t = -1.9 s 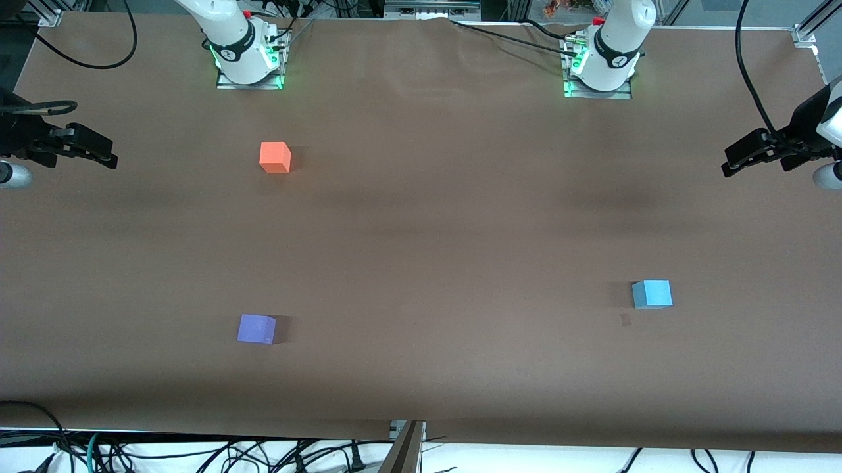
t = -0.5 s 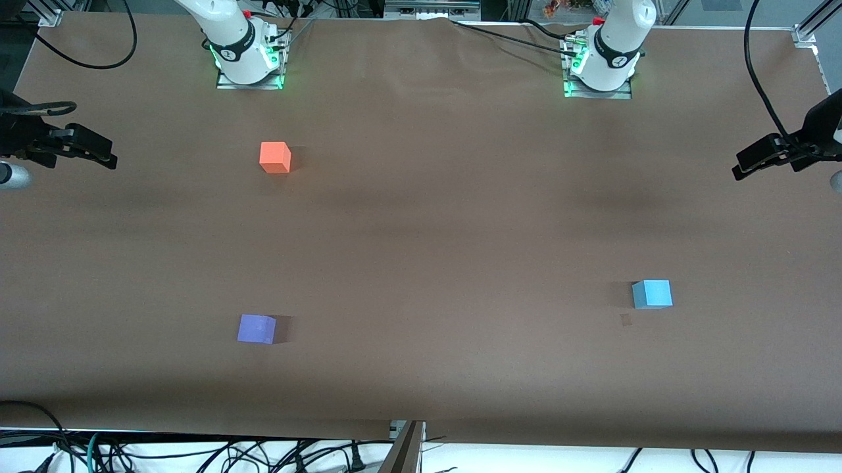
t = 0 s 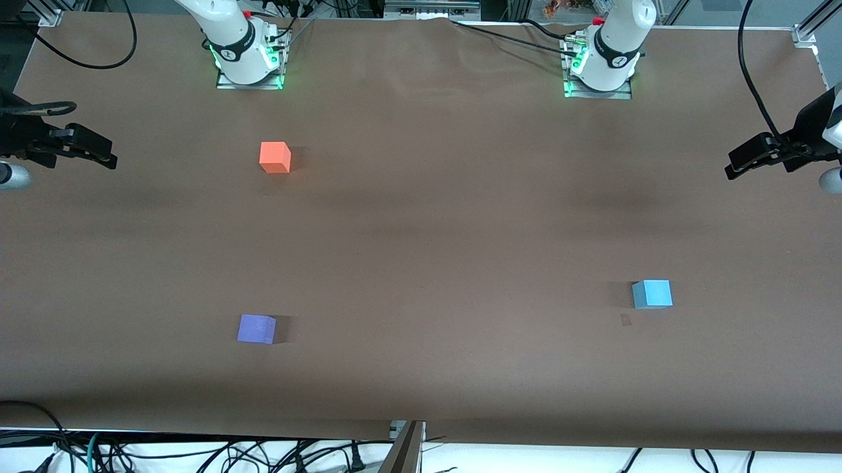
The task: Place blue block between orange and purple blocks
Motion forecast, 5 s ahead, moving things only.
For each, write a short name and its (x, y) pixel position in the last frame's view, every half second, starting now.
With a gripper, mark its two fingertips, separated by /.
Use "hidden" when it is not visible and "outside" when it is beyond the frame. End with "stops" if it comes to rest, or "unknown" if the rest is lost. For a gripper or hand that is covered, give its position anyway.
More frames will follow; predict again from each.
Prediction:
light blue block: (653, 293) (653, 293) (653, 293) (653, 293) (653, 293) (653, 293) (651, 294) (631, 288) (546, 273) hidden hidden
robot's left gripper: (729, 174)/(783, 166) (729, 174)/(783, 166) (719, 184)/(771, 176) (663, 259)/(705, 256) (642, 290)/(679, 290) (640, 298)/(675, 299) (633, 297)/(665, 298) (626, 293)/(648, 295) (537, 277)/(559, 277) (442, 259)/(463, 254) (415, 259)/(438, 252)
robot's right gripper: (57, 163)/(113, 164) (57, 163)/(113, 164) (57, 163)/(112, 164) (56, 163)/(112, 164) (56, 163)/(112, 164) (56, 163)/(112, 164) (56, 163)/(112, 164) (57, 164)/(112, 165) (57, 164)/(112, 166) (66, 174)/(120, 176) (77, 189)/(129, 191)

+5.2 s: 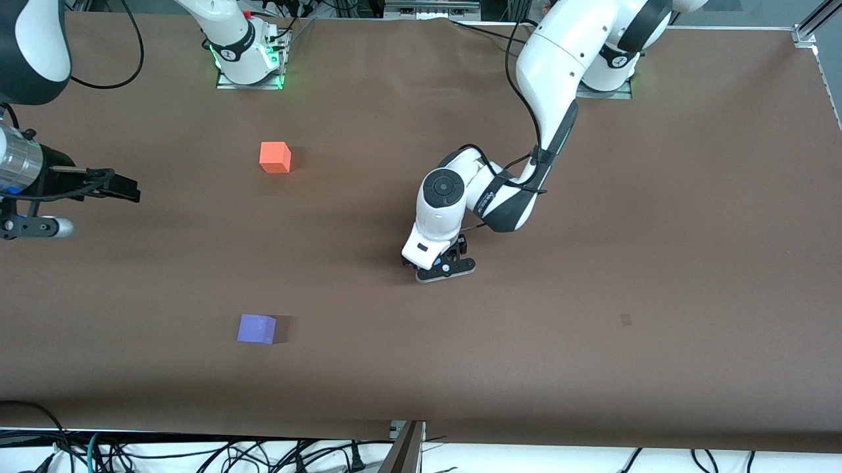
light blue block: hidden hidden (428, 258) (428, 258) (428, 258) (428, 258) (428, 258) (422, 264) (363, 272) (291, 264) (259, 252)
robot's left gripper: (415, 264)/(447, 257) (431, 272)/(468, 266) (508, 273)/(548, 261) (602, 236)/(651, 230) (668, 187)/(720, 184) (707, 178)/(758, 174) (721, 179)/(774, 174) (724, 181)/(778, 180) stops
robot's right gripper: (85, 196)/(136, 197) (171, 227)/(219, 226) (286, 247)/(329, 245) (368, 257)/(406, 251) (391, 257)/(426, 248) (408, 256)/(441, 245) (411, 260)/(440, 250) (415, 265)/(436, 258) (346, 270)/(370, 267) (277, 256)/(300, 258) (243, 250)/(265, 251)

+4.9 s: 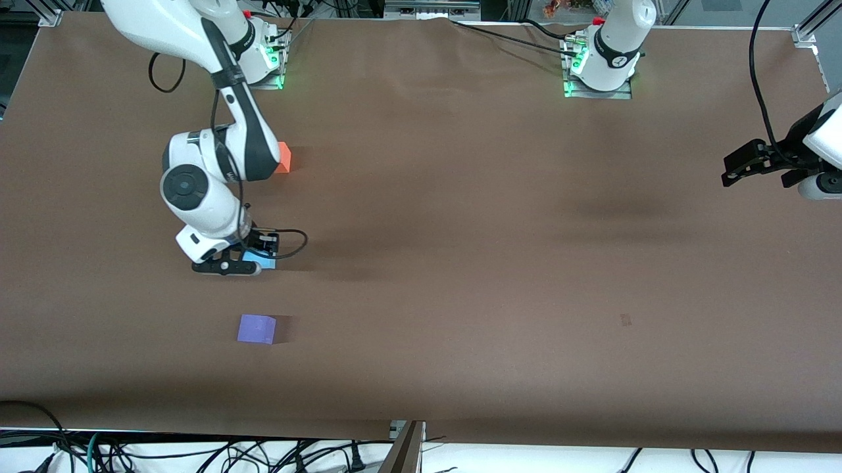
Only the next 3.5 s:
robot's right gripper: (247, 252)/(269, 253) (245, 246)/(266, 247) (240, 245)/(271, 246) (206, 243)/(246, 240) (135, 220)/(184, 212) (104, 195)/(159, 185) (48, 162)/(109, 154) (58, 146)/(116, 141)

